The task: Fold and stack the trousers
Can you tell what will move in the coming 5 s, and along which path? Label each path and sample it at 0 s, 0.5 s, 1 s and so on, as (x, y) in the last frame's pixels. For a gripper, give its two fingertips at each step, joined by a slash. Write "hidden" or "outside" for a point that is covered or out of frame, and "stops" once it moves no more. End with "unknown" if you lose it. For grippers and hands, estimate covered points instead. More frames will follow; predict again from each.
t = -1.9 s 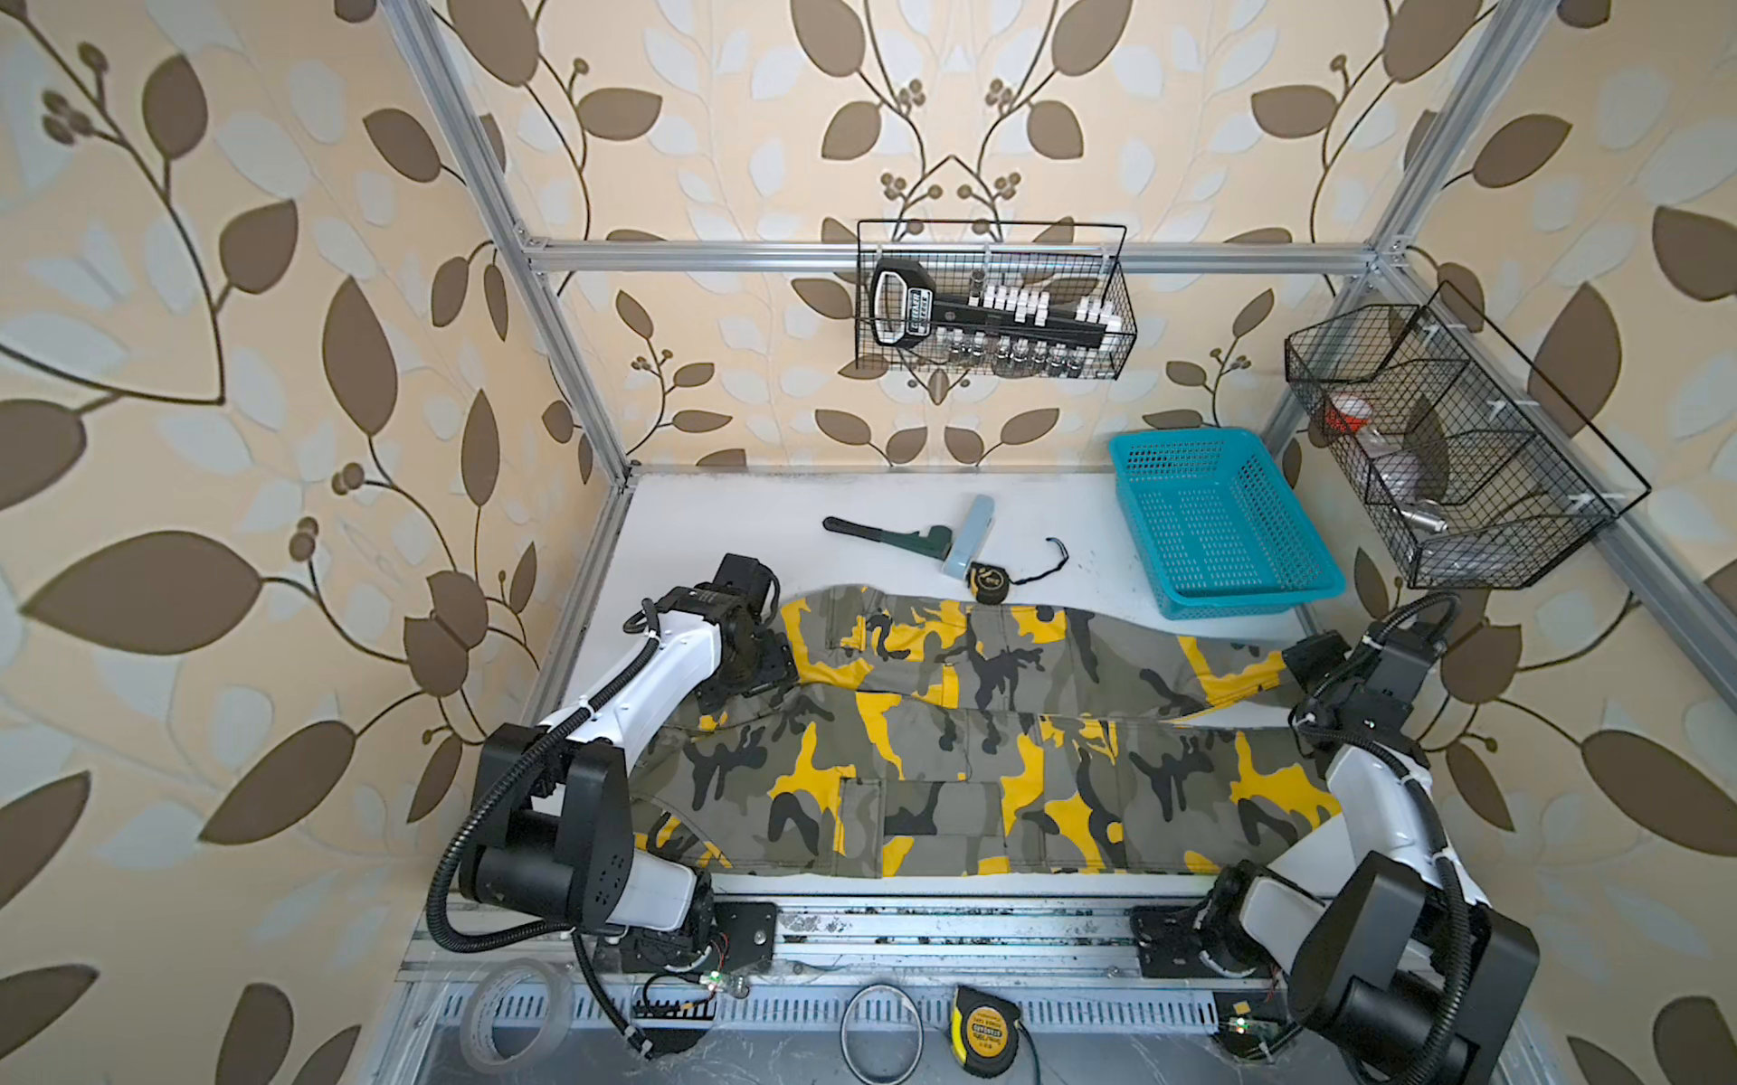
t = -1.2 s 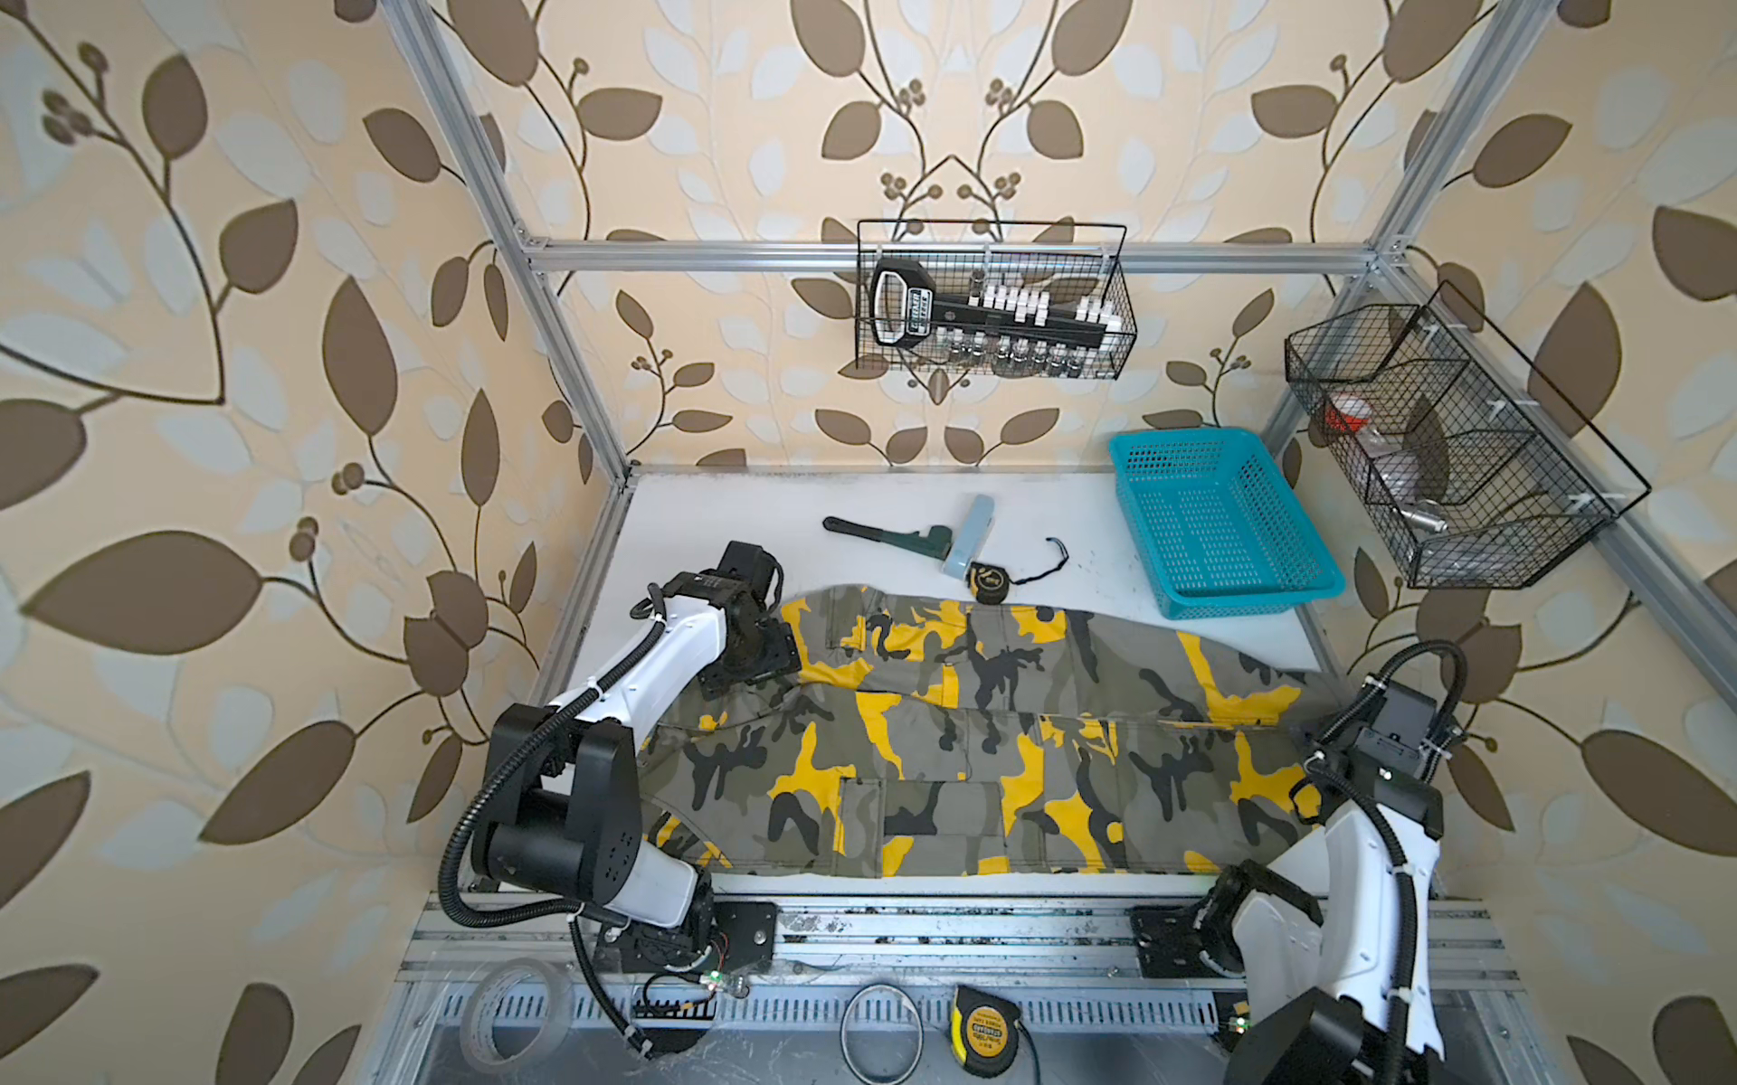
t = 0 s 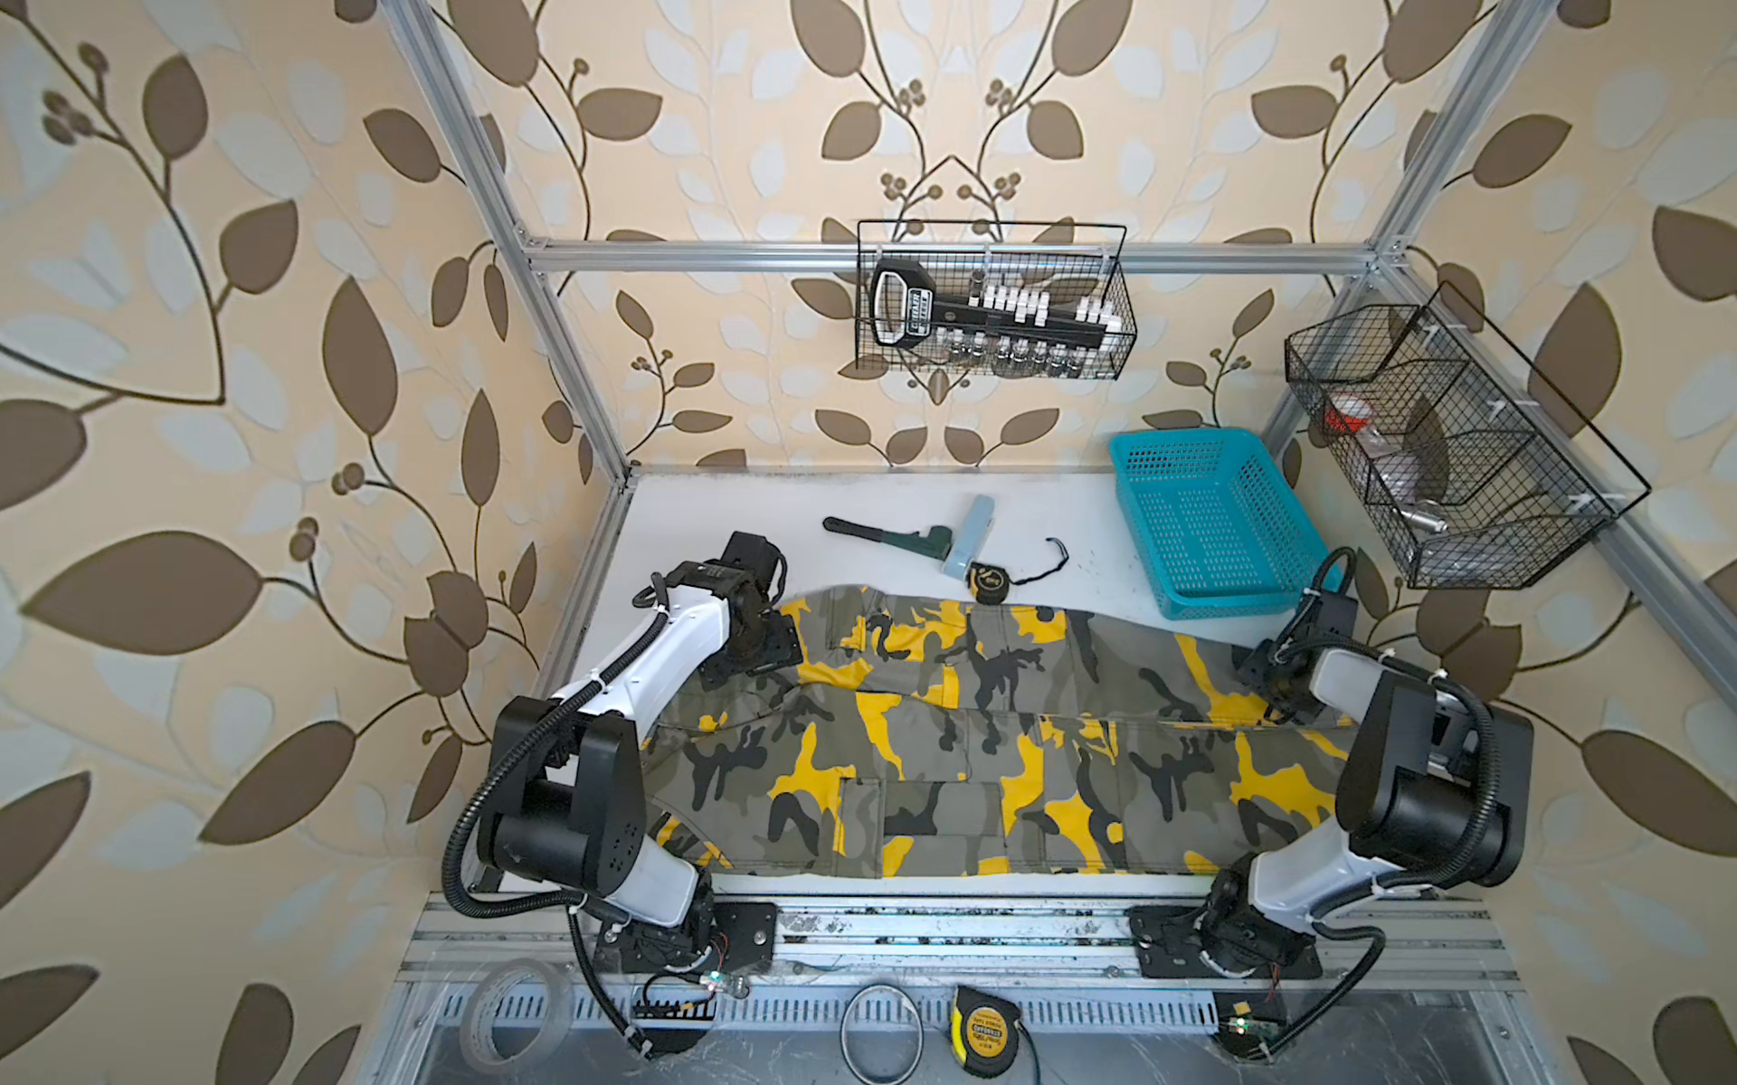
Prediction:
left gripper: (757, 681)/(779, 673) (651, 656)/(678, 637) (657, 616)/(681, 599) (657, 635)/(678, 624) (654, 627)/(668, 618) (630, 592)/(643, 584) (630, 595)/(646, 586) (632, 655)/(657, 640) (626, 752)/(651, 738) (637, 812)/(653, 801) (646, 799)/(657, 791)
right gripper: (1232, 665)/(1251, 689) (1235, 659)/(1257, 684) (1178, 651)/(1197, 678) (1143, 681)/(1162, 708) (1140, 697)/(1162, 722) (1159, 684)/(1175, 706) (1172, 688)/(1189, 714) (1157, 711)/(1178, 743) (1208, 744)/(1227, 781) (1237, 764)/(1253, 809) (1258, 790)/(1266, 819)

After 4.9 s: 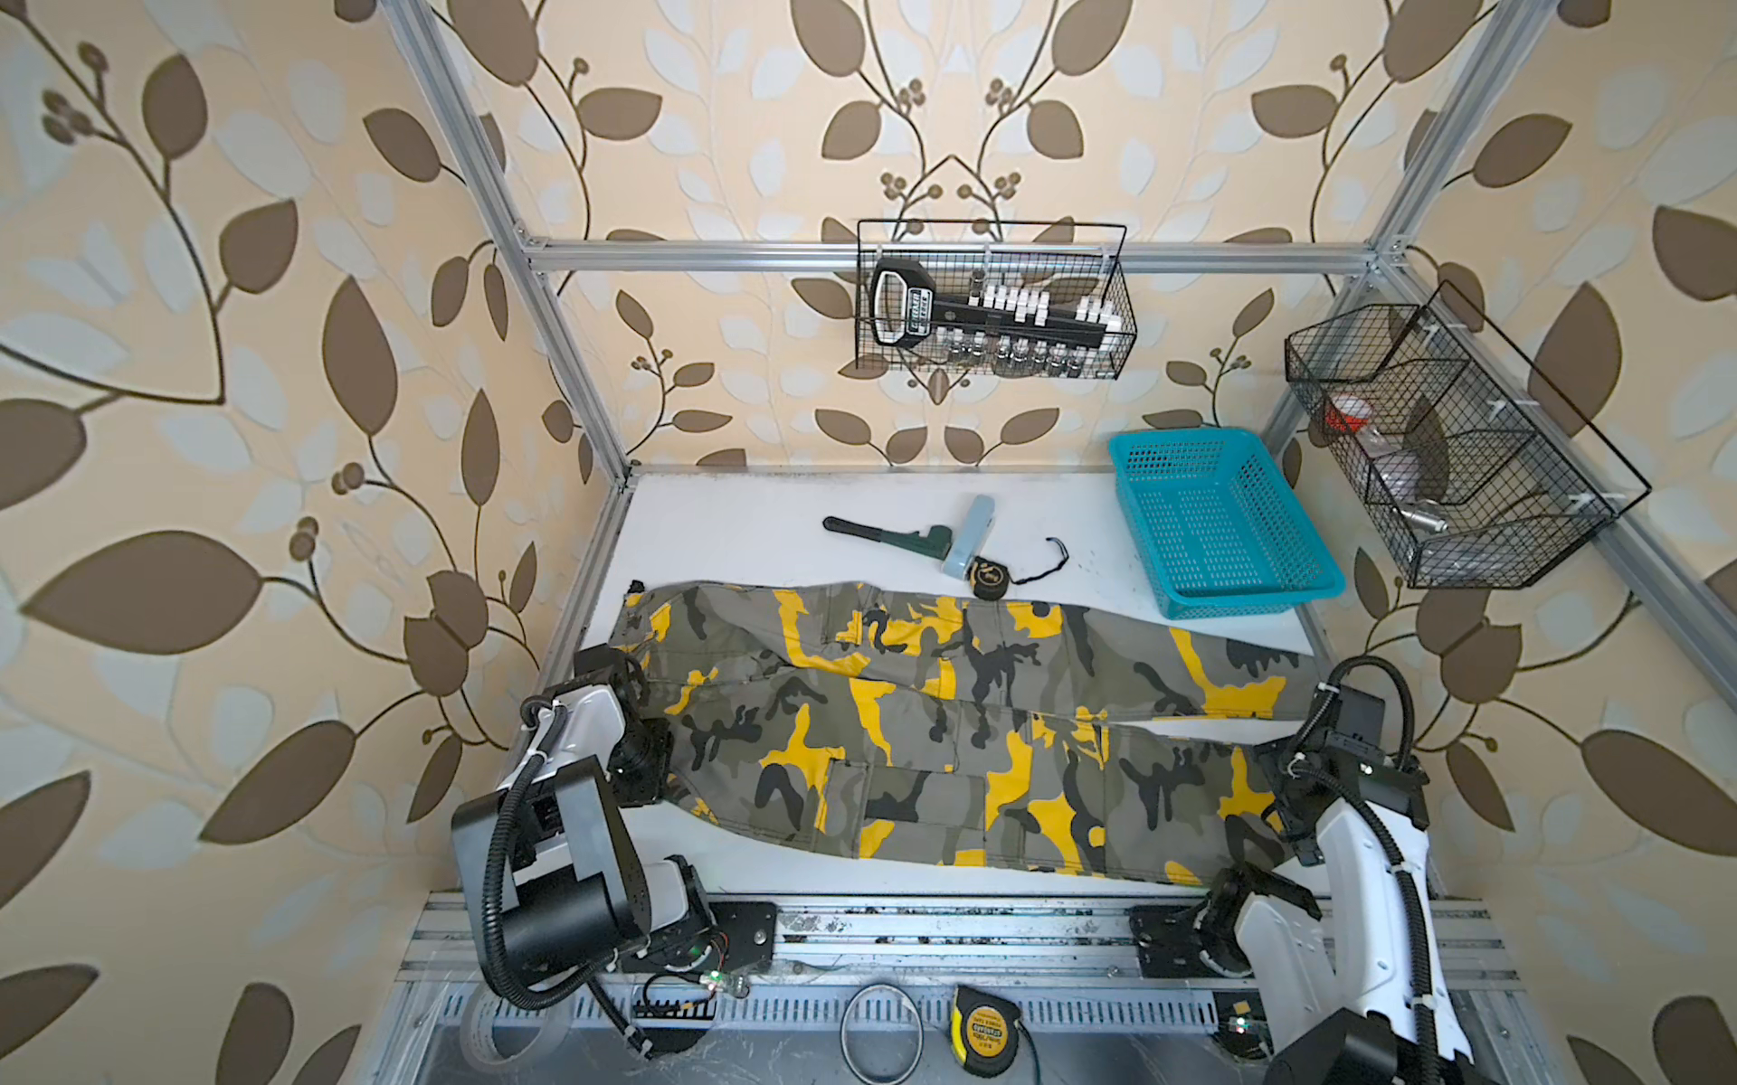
yellow and grey camouflage trousers: (964, 730) (966, 732) (966, 732) (953, 703) stops
left gripper: (646, 803)/(657, 795) (646, 784)/(657, 776) (646, 770)/(657, 762) (626, 748)/(636, 740) (608, 754)/(619, 746) (610, 750)/(620, 742) (609, 723)/(619, 714) (608, 699)/(624, 689) (608, 678)/(630, 665) (623, 701)/(649, 685) (653, 736)/(676, 720)
right gripper: (1259, 789)/(1267, 819) (1251, 795)/(1259, 816) (1249, 797)/(1259, 814) (1271, 791)/(1280, 802) (1302, 770)/(1308, 783) (1286, 726)/(1292, 739) (1235, 668)/(1245, 684) (1200, 672)/(1216, 696) (1170, 692)/(1191, 724) (1153, 752)/(1179, 787) (1157, 760)/(1174, 782)

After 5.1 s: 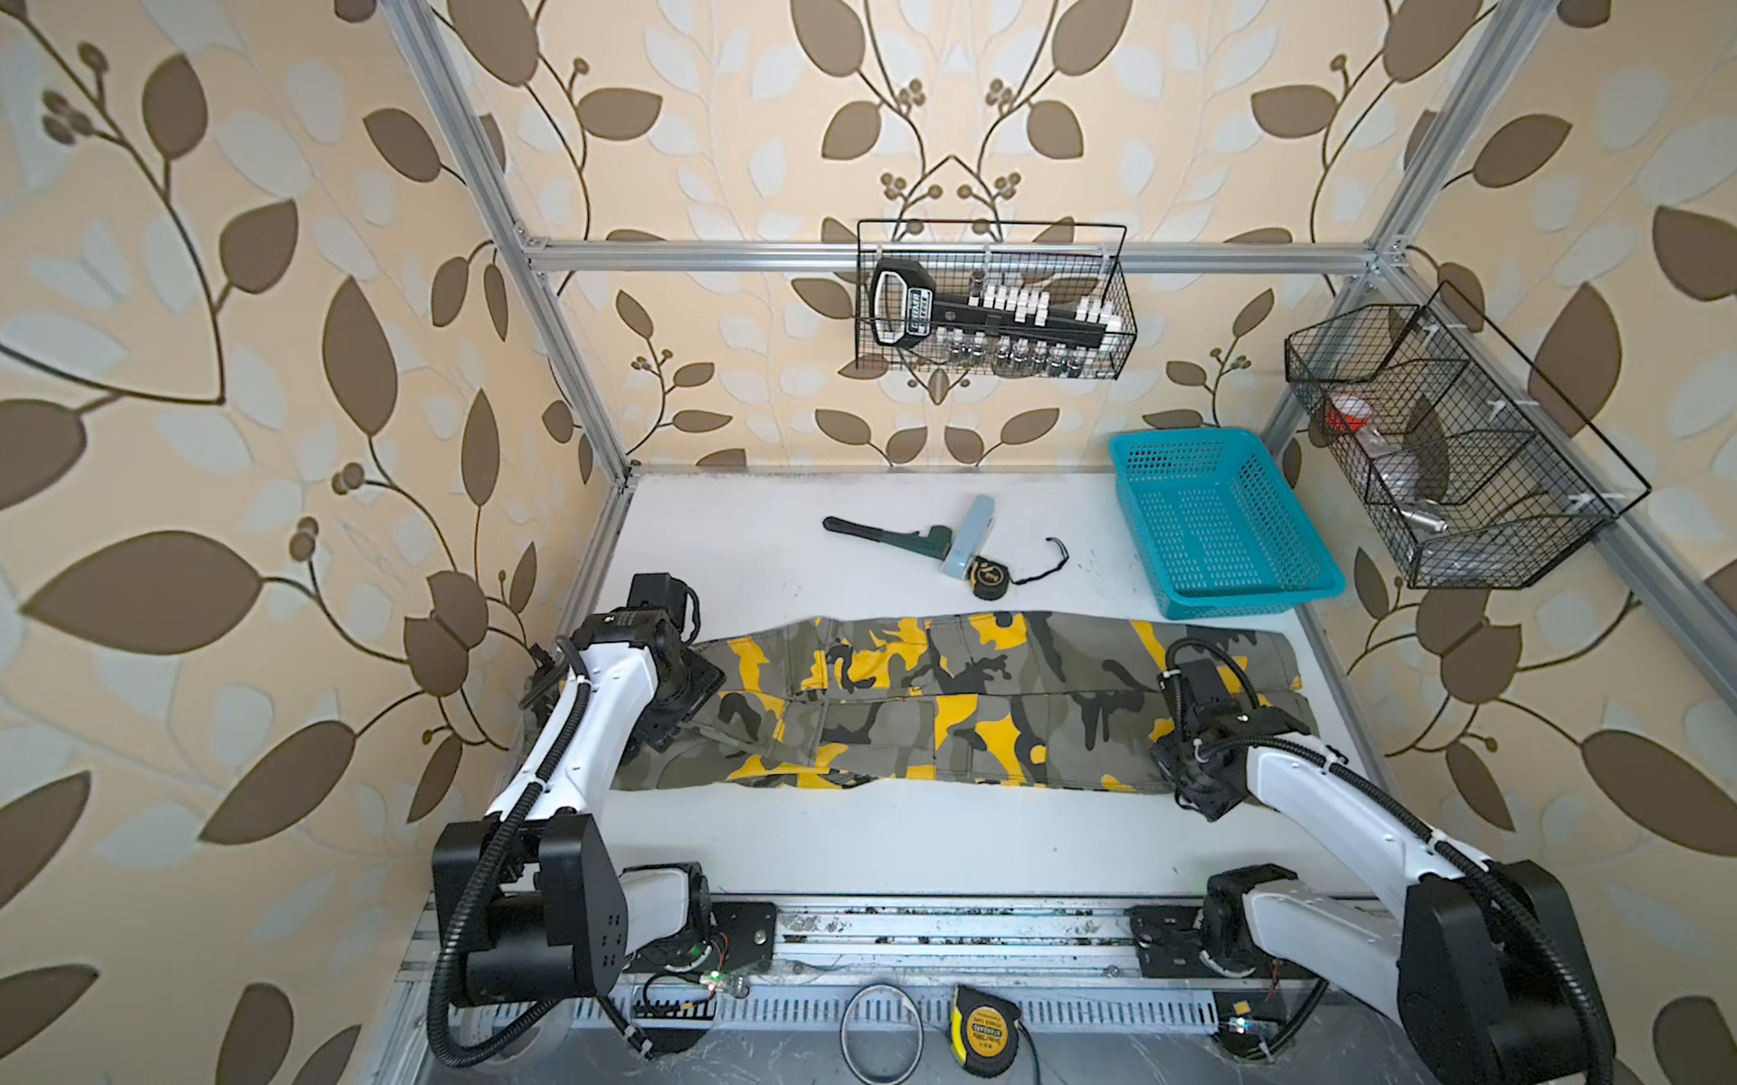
yellow and grey camouflage trousers: (942, 703) (911, 697) (902, 697) (898, 692) (908, 689) (909, 689) (907, 691) (913, 703) (931, 722) stops
left gripper: (660, 743)/(681, 727) (667, 733)/(681, 722) (671, 694)/(685, 685) (676, 666)/(689, 658) (701, 667)/(730, 654) (771, 711)/(801, 696) (779, 726)/(802, 714) stops
right gripper: (1159, 759)/(1172, 778) (1174, 696)/(1185, 710) (1154, 637)/(1165, 650) (1136, 601)/(1146, 614) (1142, 597)/(1158, 618) (1143, 636)/(1157, 666) (1113, 654)/(1124, 680) (1124, 686)/(1135, 706) (1153, 722)/(1168, 745) (1168, 711)/(1187, 740) (1187, 697)/(1206, 725)

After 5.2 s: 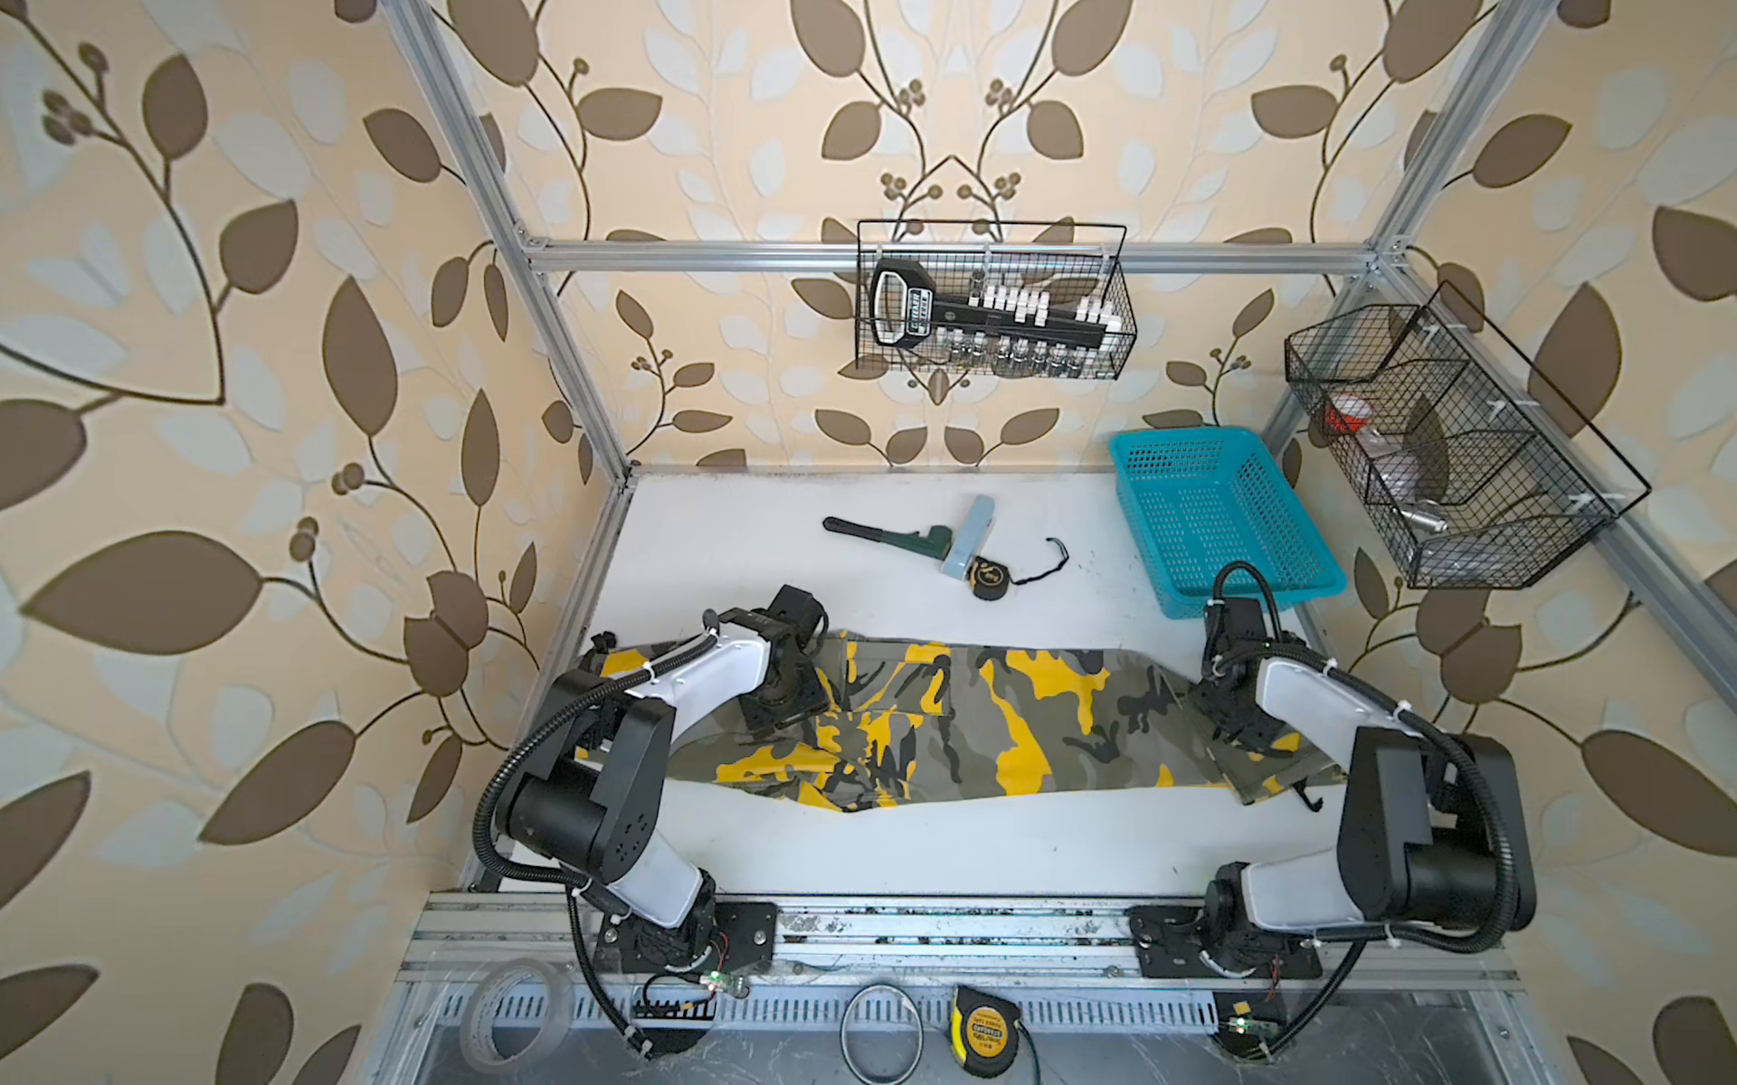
right gripper: (1194, 692)/(1213, 719) (1188, 683)/(1203, 708) (1186, 694)/(1201, 719) (1194, 689)/(1212, 715) (1209, 663)/(1230, 692) (1236, 689)/(1252, 717) (1240, 704)/(1257, 731) (1225, 713)/(1244, 742) (1238, 703)/(1252, 730) (1257, 682)/(1268, 707) (1270, 661)/(1285, 689)

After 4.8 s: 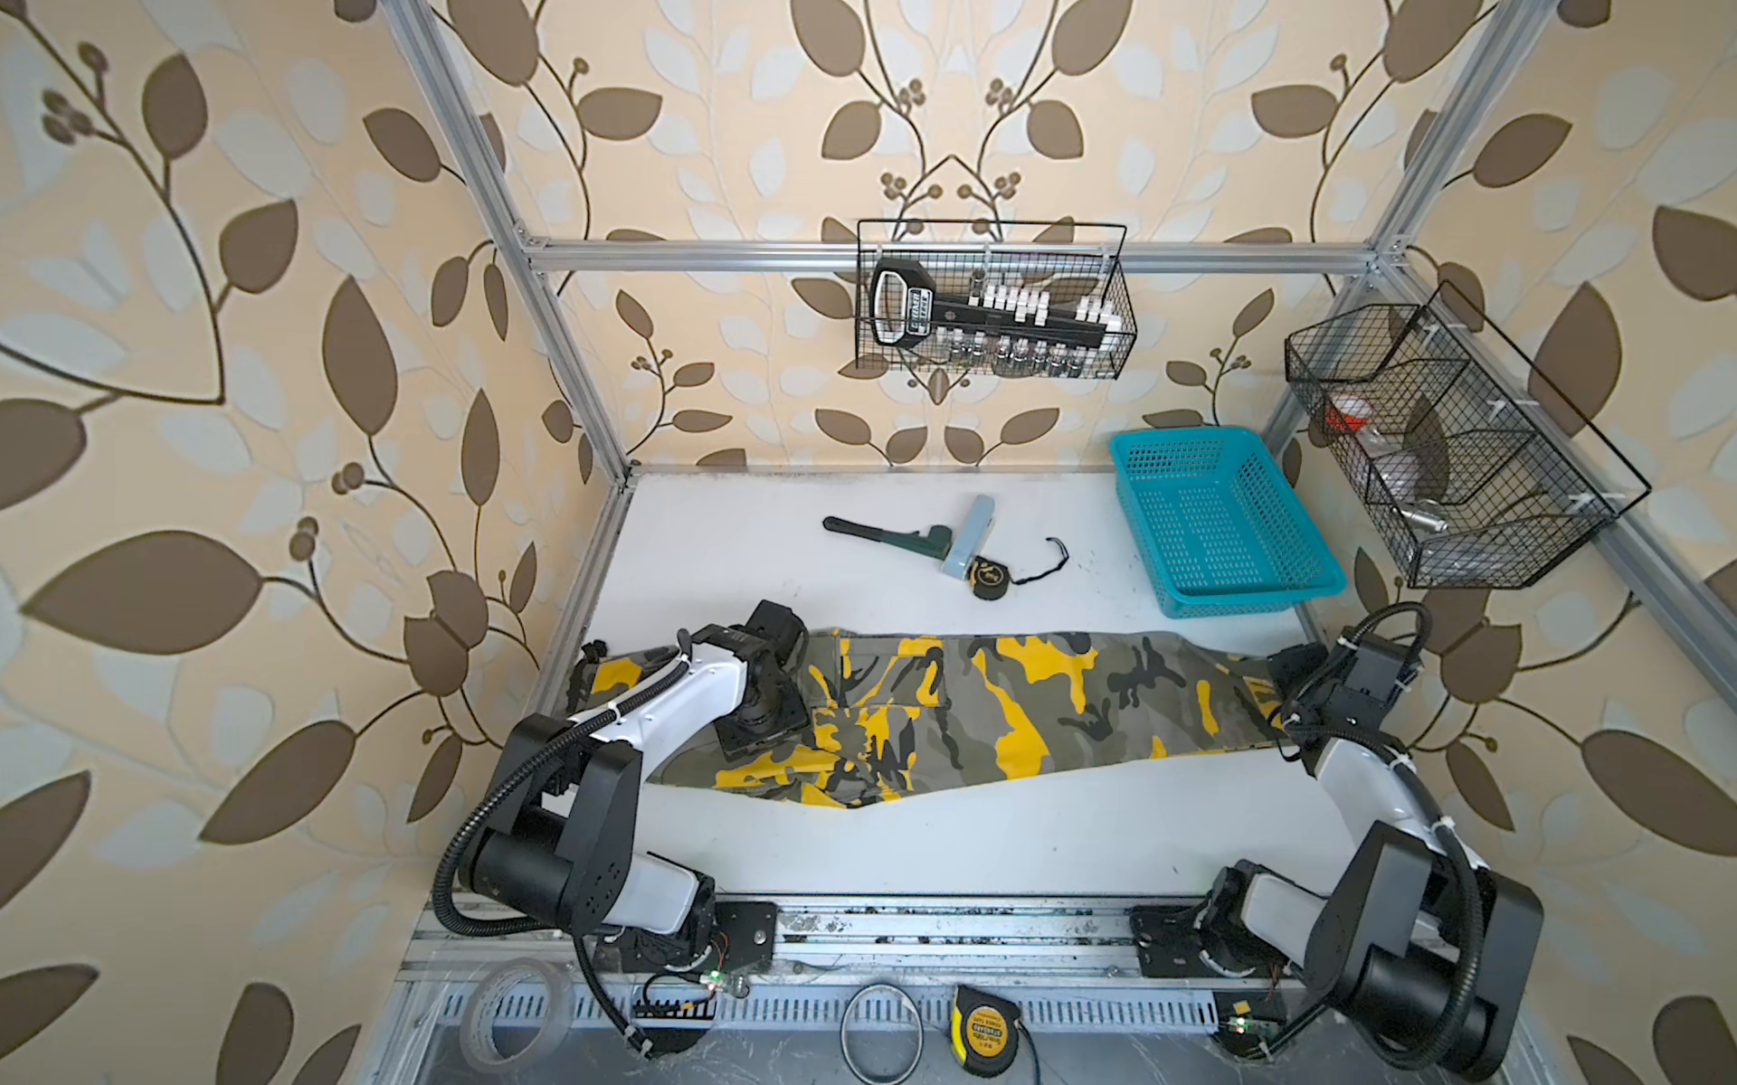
yellow and grey camouflage trousers: (920, 711) (923, 711) (923, 711) (923, 711) (923, 711) (911, 711) (876, 710) (841, 708) (829, 715) stops
left gripper: (749, 749)/(773, 738) (749, 751)/(773, 741) (750, 749)/(774, 738) (751, 737)/(777, 726) (749, 721)/(779, 710) (751, 698)/(784, 687) (749, 694)/(782, 684) (742, 694)/(774, 684) (732, 706)/(764, 695) (735, 710)/(767, 699) (786, 750)/(819, 740)
right gripper: (1267, 662)/(1281, 689) (1276, 659)/(1292, 689) (1279, 704)/(1291, 729) (1262, 709)/(1275, 735) (1262, 703)/(1273, 723) (1260, 665)/(1268, 679) (1126, 634)/(1135, 647) (963, 625)/(974, 636) (857, 695)/(865, 708) (896, 693)/(906, 719) (979, 703)/(987, 732)

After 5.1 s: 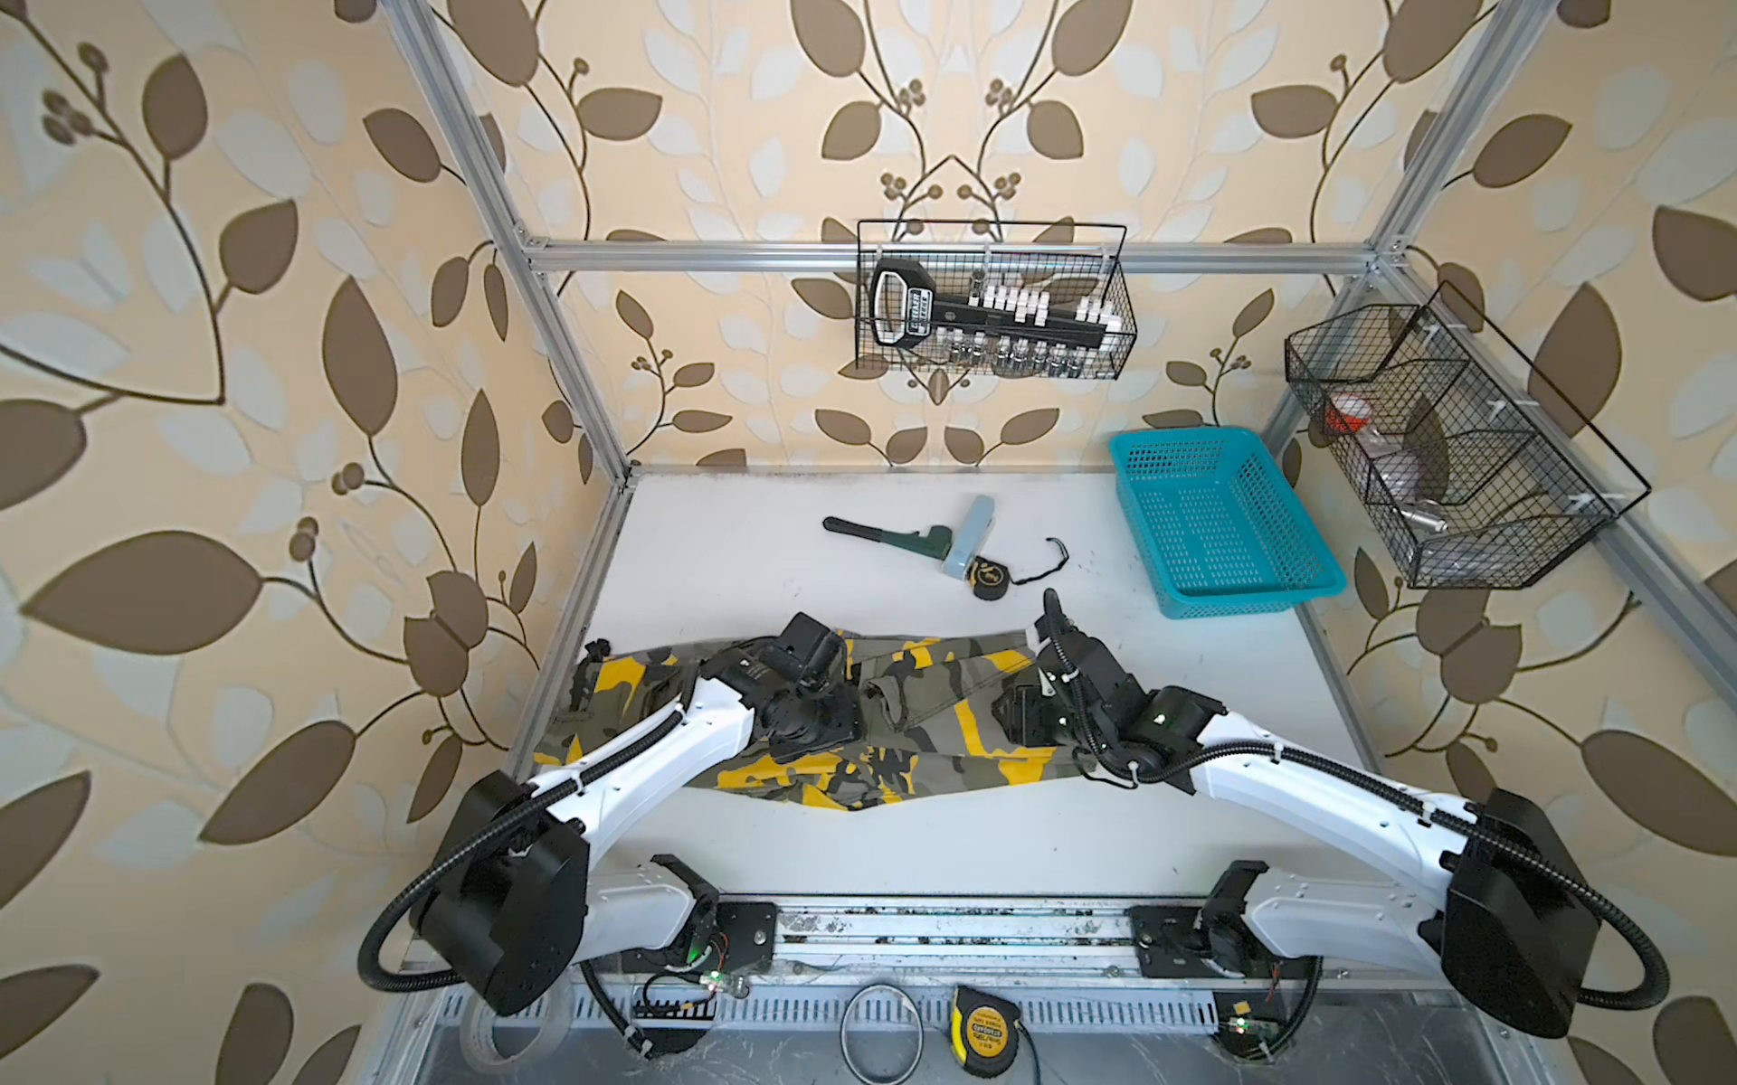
left gripper: (798, 759)/(830, 749) (825, 738)/(858, 730) (826, 743)/(858, 733) (823, 755)/(853, 744) (814, 765)/(844, 754) (809, 768)/(839, 757) (807, 759)/(838, 749) (815, 746)/(847, 739) (832, 746)/(864, 741) stops
right gripper: (996, 705)/(1004, 735) (953, 716)/(961, 743) (941, 719)/(949, 743) (909, 719)/(916, 738) (873, 683)/(879, 698) (892, 632)/(900, 652) (978, 636)/(986, 663) (1044, 661)/(1050, 685) (1013, 639)/(1020, 653) (1028, 625)/(1034, 637) (1059, 621)/(1064, 635)

